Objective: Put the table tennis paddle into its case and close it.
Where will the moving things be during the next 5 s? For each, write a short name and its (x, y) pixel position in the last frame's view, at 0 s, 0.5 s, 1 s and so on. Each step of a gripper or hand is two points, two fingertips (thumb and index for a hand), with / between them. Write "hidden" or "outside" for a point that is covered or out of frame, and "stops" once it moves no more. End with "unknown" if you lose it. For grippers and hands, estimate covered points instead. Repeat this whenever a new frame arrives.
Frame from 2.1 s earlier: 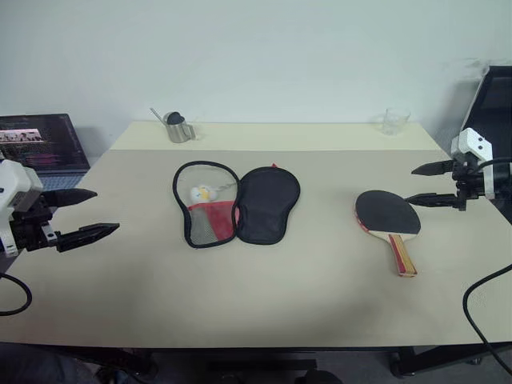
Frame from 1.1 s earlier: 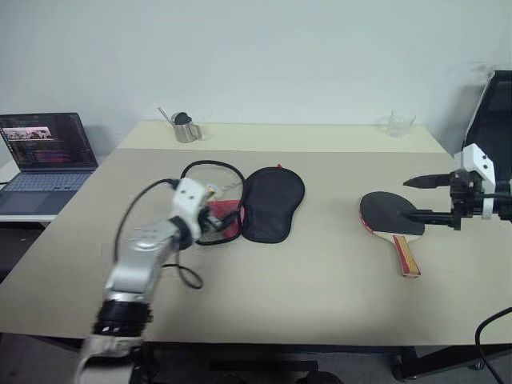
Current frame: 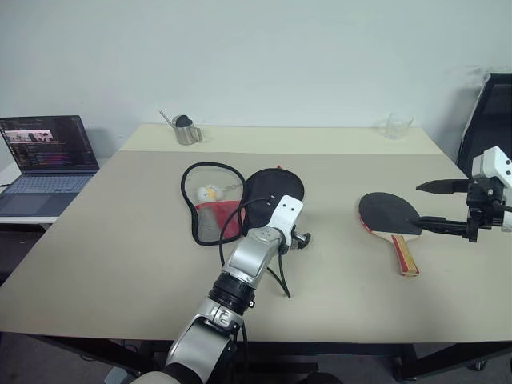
black and red paddle case: (242, 203) (247, 210) (257, 203) (276, 190) (274, 186) (275, 187) (278, 187) (276, 187) stops
table tennis paddle: (393, 225) (393, 225) (396, 225) (405, 228) (405, 228) (405, 228) (405, 228) (405, 228) (403, 228) stops
white plush zipper charm: (210, 194) (210, 194) (220, 189) (240, 179) stops
left gripper: (278, 226)/(309, 236) (294, 230)/(304, 230) (299, 220)/(307, 221) (315, 206)/(323, 207) (313, 203)/(320, 204) (313, 202)/(321, 204) (315, 204)/(323, 206) (314, 199)/(332, 204) (296, 194)/(323, 202) (224, 197)/(245, 203) (201, 205)/(219, 206)
right gripper: (415, 188)/(409, 221) (418, 188)/(410, 221) (420, 187)/(411, 219) (411, 191)/(403, 225) (397, 195)/(392, 234) (387, 199)/(378, 235) (384, 201)/(374, 237) (380, 199)/(371, 234) (376, 198)/(368, 232) (372, 197)/(364, 232) (367, 197)/(360, 231)

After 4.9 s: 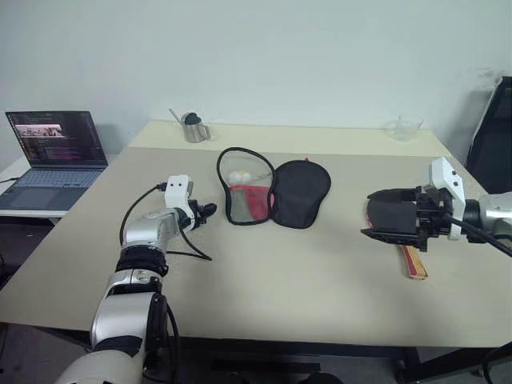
table tennis paddle: (401, 226) (400, 226) (400, 226) (400, 226) (398, 225) (398, 225) (395, 223) (389, 150) (320, 148) (298, 161) (293, 173)
left gripper: (198, 206)/(216, 206) (214, 205)/(231, 206) (214, 210)/(229, 210) (228, 201)/(243, 219) (256, 203)/(269, 229) (265, 204)/(278, 230) (262, 202)/(275, 228) (246, 193)/(260, 217) (231, 201)/(247, 225) (221, 207)/(240, 231) (216, 210)/(237, 234)
right gripper: (367, 197)/(360, 230) (366, 197)/(360, 231) (368, 199)/(361, 233) (390, 191)/(378, 220) (397, 222)/(387, 231) (395, 239)/(387, 242) (401, 242)/(395, 246) (395, 171)/(389, 176) (323, 164)/(317, 168) (299, 174)/(293, 178) (295, 187)/(287, 192)

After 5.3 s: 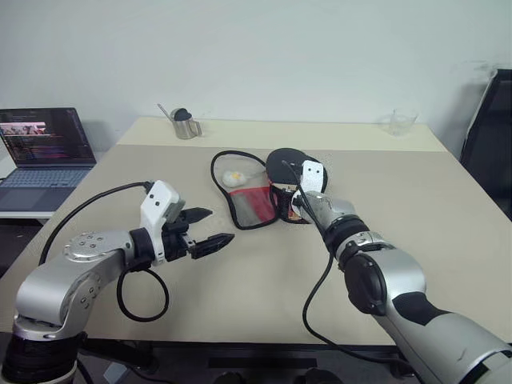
black and red paddle case: (270, 189) (270, 189) (270, 189) (269, 189) (269, 189) (271, 189) (268, 189) (269, 189) (271, 189) (275, 189) (283, 190)
table tennis paddle: (290, 179) (292, 178) (296, 176) (295, 182) (294, 183) (299, 183) (297, 183) (298, 183) (300, 183) (303, 184) (312, 185)
white plush zipper charm: (234, 178) (234, 178) (234, 178) (234, 178) (234, 178) (237, 179) (234, 179) (235, 179) (237, 179) (241, 179) (251, 180)
left gripper: (213, 212)/(235, 235) (211, 214)/(234, 236) (211, 214)/(234, 237) (210, 214)/(234, 238) (210, 214)/(234, 238) (201, 214)/(226, 235) (203, 214)/(227, 225) (199, 212)/(223, 220) (194, 211)/(215, 218) (192, 209)/(211, 215) (214, 205)/(230, 209)
right gripper: (292, 194)/(284, 199) (294, 193)/(286, 198) (298, 192)/(290, 197) (300, 191)/(283, 199) (302, 190)/(282, 199) (316, 163)/(299, 168) (333, 175)/(317, 179) (340, 179)/(324, 183) (344, 179)/(327, 184) (341, 178)/(323, 185) (308, 174)/(286, 191)

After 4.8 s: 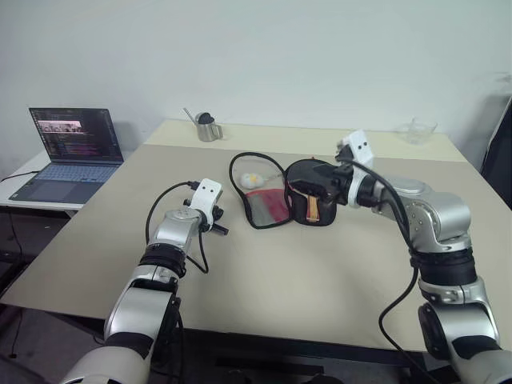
black and red paddle case: (285, 190) (280, 189) (289, 184) (308, 186) (300, 187) (299, 187) (298, 187) (298, 187) (298, 187) (299, 190) (301, 209)
table tennis paddle: (313, 186) (310, 184) (309, 184) (307, 184) (300, 184) (299, 184) (298, 184) (298, 184) (298, 184) (299, 187) (300, 206)
white plush zipper charm: (253, 181) (249, 178) (248, 178) (244, 179) (236, 180) stops
left gripper: (206, 207)/(223, 211) (230, 200)/(244, 203) (252, 193)/(264, 196) (283, 190)/(299, 192) (279, 187)/(298, 194) (253, 193)/(272, 206) (227, 198)/(247, 219) (205, 201)/(227, 228) (205, 196)/(227, 222) stops
right gripper: (313, 168)/(289, 183) (298, 187)/(280, 206) (308, 183)/(290, 203) (348, 166)/(327, 186) (362, 171)/(337, 178) (345, 180)/(326, 188) (328, 189)/(315, 198) (315, 197)/(306, 206) (315, 197)/(307, 206) (314, 204)/(310, 207) (313, 228)/(309, 233)

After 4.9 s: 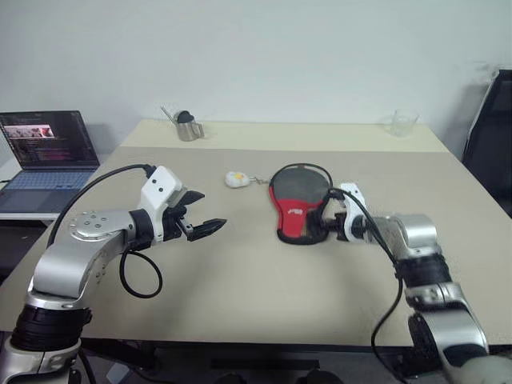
black and red paddle case: (301, 202) (301, 238) (302, 262) (299, 270) stops
table tennis paddle: (300, 199) (301, 235) (301, 258) (298, 264) stops
white plush zipper charm: (237, 179) (251, 186) (258, 197) (258, 201) stops
left gripper: (205, 195)/(227, 220) (210, 194)/(231, 219) (210, 194)/(230, 219) (210, 194)/(230, 218) (211, 194)/(230, 218) (207, 182)/(229, 205) (214, 178)/(236, 196) (208, 180)/(232, 195) (217, 184)/(241, 196) (230, 186)/(253, 196) (244, 190)/(265, 200)
right gripper: (311, 220)/(307, 224) (322, 262)/(318, 267) (326, 289)/(322, 294) (325, 295)/(321, 301) (337, 278)/(325, 303) (336, 209)/(325, 234) (303, 201)/(289, 226) (296, 206)/(281, 227) (295, 211)/(278, 227) (289, 216)/(270, 231) (284, 221)/(265, 235)

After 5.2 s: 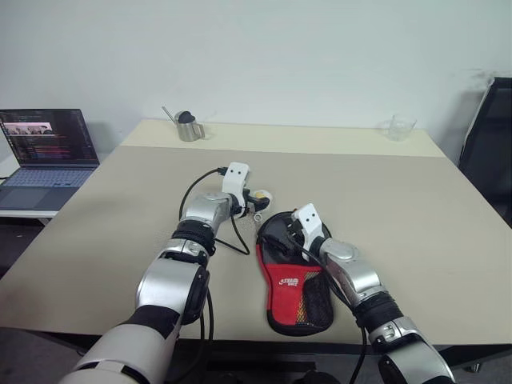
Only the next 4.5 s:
white plush zipper charm: (260, 201) (261, 201) (274, 196) hidden hidden hidden hidden hidden hidden hidden
left gripper: (250, 192)/(270, 201) (256, 201)/(272, 208) (267, 199)/(278, 203) (284, 207)/(293, 211) (303, 217)/(311, 221) (310, 221)/(318, 226) (313, 223)/(321, 227) (313, 224)/(321, 228) (311, 225)/(319, 229) (308, 227)/(316, 231)
right gripper: (282, 223)/(262, 237) (284, 223)/(264, 237) (285, 224)/(267, 237) (288, 225)/(269, 238) (292, 228)/(273, 241) (296, 231)/(277, 244) (298, 233)/(278, 246) (298, 233)/(278, 246) (296, 234)/(277, 247) (292, 235)/(273, 248)
human hand on the left: outside outside (2, 160)/(32, 158) (19, 169)/(42, 145) (33, 199)/(81, 181) (30, 234)/(89, 215) (24, 259)/(88, 236) (14, 275)/(80, 251) (9, 280)/(80, 255) (10, 258)/(84, 234)

